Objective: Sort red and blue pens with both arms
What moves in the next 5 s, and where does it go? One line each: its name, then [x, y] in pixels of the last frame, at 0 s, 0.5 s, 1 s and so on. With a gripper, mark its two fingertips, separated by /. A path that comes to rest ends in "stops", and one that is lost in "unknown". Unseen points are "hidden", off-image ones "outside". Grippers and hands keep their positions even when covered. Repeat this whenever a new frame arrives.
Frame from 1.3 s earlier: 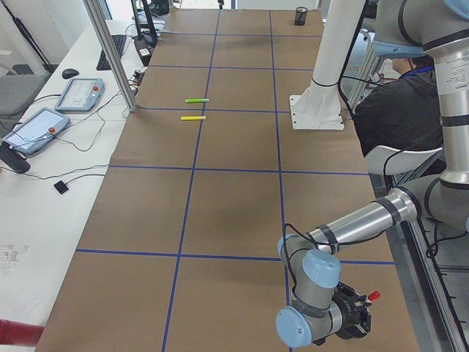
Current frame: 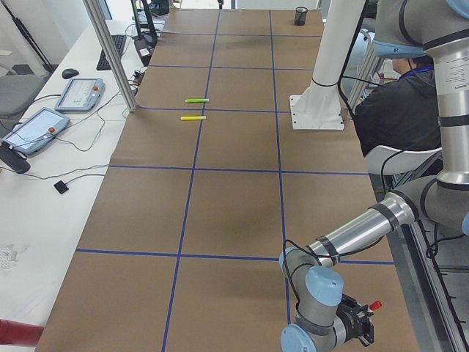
white marker with red cap: [364, 312] [360, 317] [357, 321] stops
robot's left gripper: [371, 314]/[367, 308] [368, 320]/[364, 315] [368, 321]/[363, 314] [362, 333]/[344, 304] [301, 326]/[290, 292] [228, 279]/[231, 247] [195, 258]/[206, 229] [189, 245]/[198, 219] [183, 256]/[192, 230] stops

